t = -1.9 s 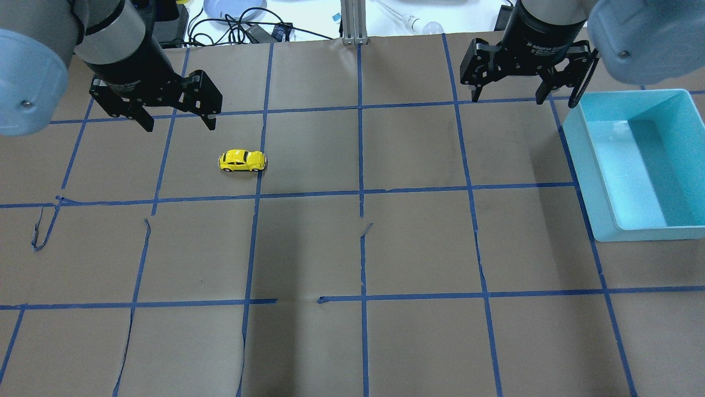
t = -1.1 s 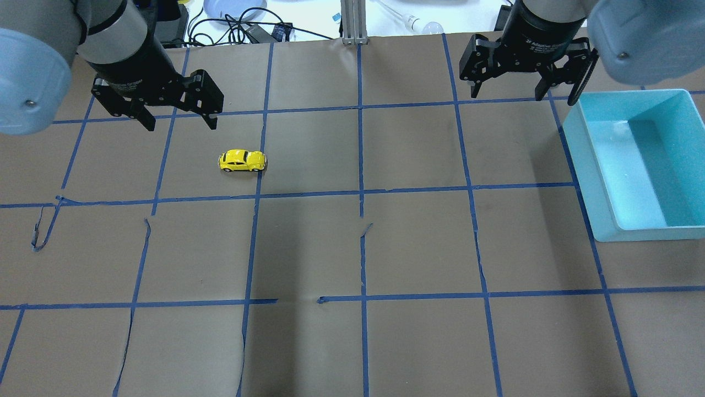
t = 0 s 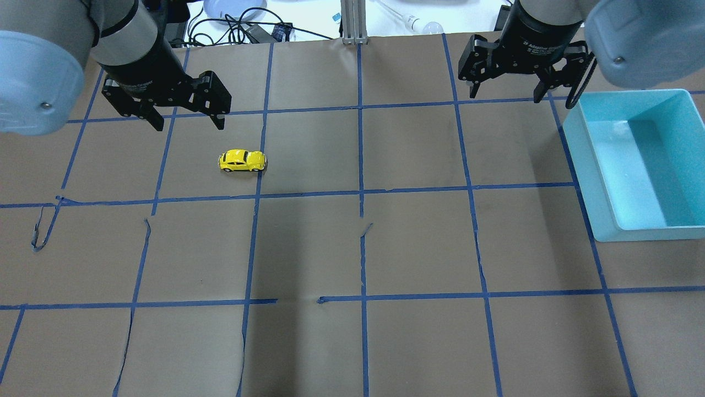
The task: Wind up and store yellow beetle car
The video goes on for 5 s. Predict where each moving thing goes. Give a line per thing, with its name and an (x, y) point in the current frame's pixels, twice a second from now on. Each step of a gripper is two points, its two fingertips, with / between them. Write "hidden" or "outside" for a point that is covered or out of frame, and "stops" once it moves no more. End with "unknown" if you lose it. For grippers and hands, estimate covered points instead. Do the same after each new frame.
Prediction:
robot's left gripper: (165, 127)/(220, 125) (168, 130)/(223, 128) (169, 129)/(224, 126) (168, 128)/(223, 126) (167, 127)/(222, 125) (167, 127)/(222, 124) (168, 127)/(222, 128) (185, 122)/(226, 140) (219, 121)/(240, 149) (232, 124)/(236, 156) (239, 134)/(236, 166)

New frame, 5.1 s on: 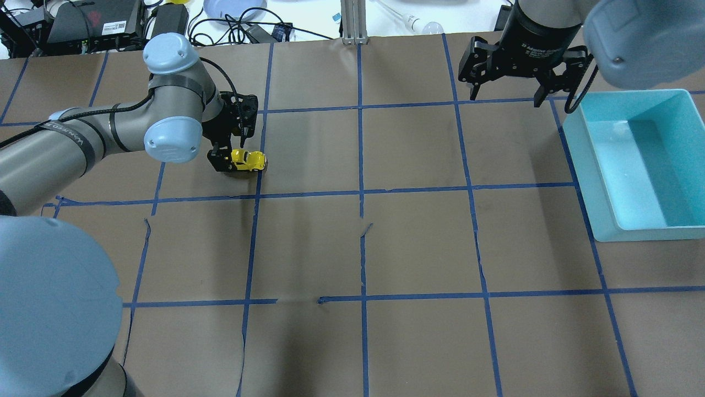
yellow toy beetle car: (242, 161) (242, 161) (242, 161) (242, 161) (242, 161) (242, 163) (236, 163) (219, 162) (202, 165) (185, 167) (196, 167)
robot's left gripper: (238, 136)/(234, 168) (234, 142)/(234, 172) (238, 144)/(239, 173) (246, 145)/(244, 174) (245, 146)/(242, 175) (245, 153)/(243, 171) (239, 154)/(238, 169) (222, 154)/(221, 169) (203, 157)/(202, 172) (186, 161)/(184, 176) (177, 162)/(174, 179)

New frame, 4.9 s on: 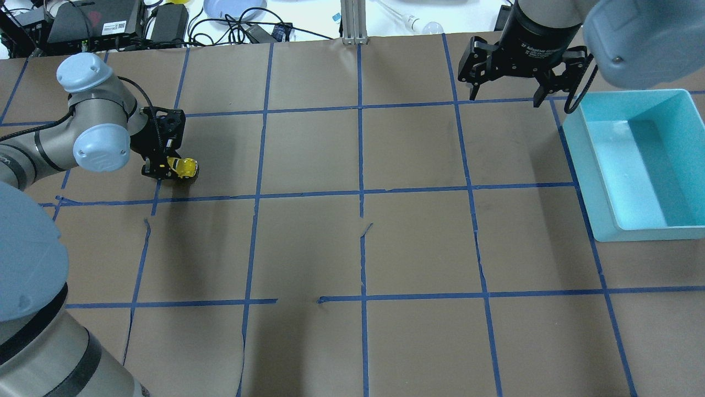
yellow toy beetle car: (173, 169) (257, 164) (340, 160) (484, 150) (532, 145) (539, 144) stops
robot's left gripper: (178, 163)/(176, 177) (175, 154)/(171, 180) (175, 150)/(171, 177) (183, 145)/(179, 172) (185, 139)/(185, 167) (189, 130)/(196, 159) (190, 127)/(211, 152) (183, 128)/(220, 143) (166, 134)/(216, 135) (156, 136)/(210, 132) (156, 132)/(210, 126)
robot's right gripper: (476, 95)/(534, 101) (476, 95)/(534, 101) (476, 95)/(534, 101) (476, 95)/(534, 102) (476, 95)/(534, 101) (479, 91)/(537, 96) (487, 85)/(547, 89) (490, 84)/(550, 88) (490, 86)/(550, 88) (493, 106)/(545, 90) (517, 134)/(545, 102)

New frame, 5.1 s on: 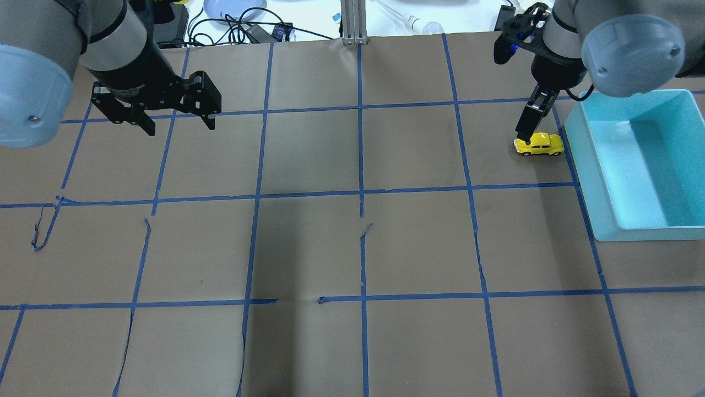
yellow toy beetle car: (539, 144) (539, 144) (539, 144) (539, 144) (539, 143) (539, 133) (559, 123) (603, 115) (640, 147) (636, 159) (628, 170)
robot's left gripper: (156, 131)/(211, 125) (156, 129)/(211, 122) (157, 126)/(211, 120) (153, 112)/(210, 106) (147, 109)/(205, 103) (148, 110)/(207, 103) (162, 120)/(219, 114) (177, 124)/(232, 119) (192, 129)/(246, 125) stops
robot's right gripper: (524, 136)/(546, 103) (545, 138)/(547, 104) (547, 139)/(538, 107) (545, 148)/(534, 119) (543, 150)/(534, 126) (540, 140)/(535, 126) (543, 121)/(538, 106) (608, 117)/(601, 101) (647, 147)/(638, 131) (631, 171)/(623, 156) (629, 176)/(620, 159)

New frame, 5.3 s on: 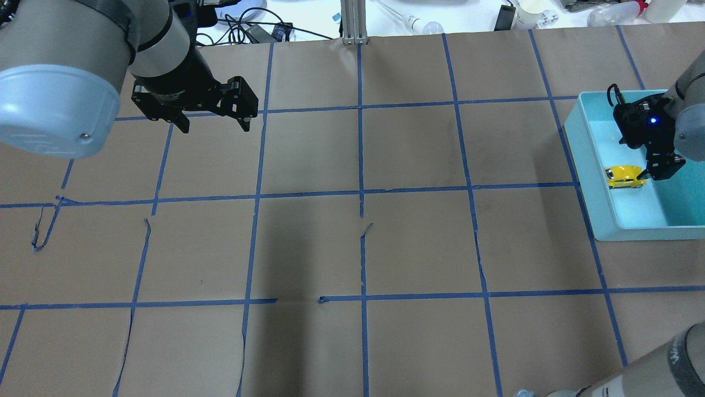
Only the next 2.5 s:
robot's right gripper: (641, 174)/(626, 142) (666, 154)/(658, 113) (647, 131)/(661, 90) (550, 115)/(586, 81) (494, 100)/(549, 83) (486, 98)/(547, 92)

